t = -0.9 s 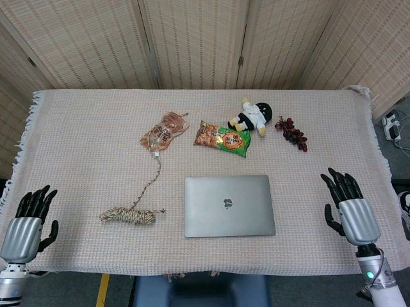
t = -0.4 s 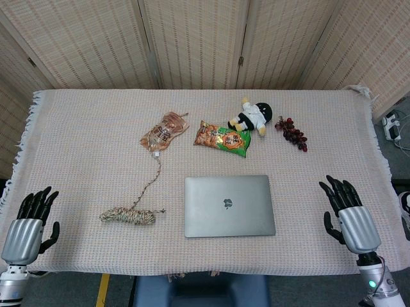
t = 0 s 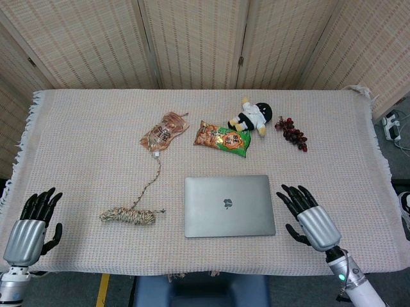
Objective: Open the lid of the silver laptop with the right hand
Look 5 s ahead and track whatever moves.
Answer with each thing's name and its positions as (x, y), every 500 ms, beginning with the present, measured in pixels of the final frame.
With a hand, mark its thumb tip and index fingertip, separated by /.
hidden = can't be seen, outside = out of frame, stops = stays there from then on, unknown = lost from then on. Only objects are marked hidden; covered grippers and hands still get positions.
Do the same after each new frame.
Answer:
silver laptop: (229, 206) (229, 206) (229, 206) (228, 205) (227, 201) (227, 193) (226, 186) (225, 180) stops
left robot hand: (60, 224)/(61, 193) (61, 226)/(63, 196) (61, 228)/(65, 197) (61, 228)/(63, 198) (59, 227)/(61, 197) (60, 226)/(63, 196) (97, 229)/(108, 202) (140, 224)/(158, 204) (165, 217)/(183, 200) (172, 214)/(189, 199) (172, 214)/(189, 198)
right robot hand: (287, 224)/(277, 193) (238, 235)/(219, 210) (229, 238)/(208, 215) (226, 236)/(205, 213) (224, 232)/(203, 209) (223, 222)/(204, 201) (217, 210)/(201, 191) (215, 198)/(199, 180) (214, 195)/(198, 176) (215, 193)/(201, 175) (222, 186)/(208, 167)

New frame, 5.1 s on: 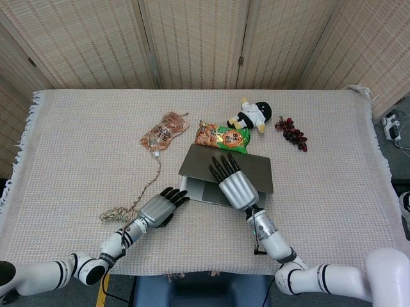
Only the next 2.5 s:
silver laptop: (226, 177) (226, 177) (227, 172) (228, 164) stops
left robot hand: (172, 214)/(190, 198) (173, 215)/(190, 200) (173, 216)/(190, 200) (174, 216)/(190, 200) (171, 214)/(188, 198) (161, 207)/(177, 187)
right robot hand: (224, 184)/(209, 166) (244, 162)/(231, 141) (258, 144)/(248, 119) (269, 129)/(264, 104) (279, 128)/(276, 102) (286, 142)/(277, 113)

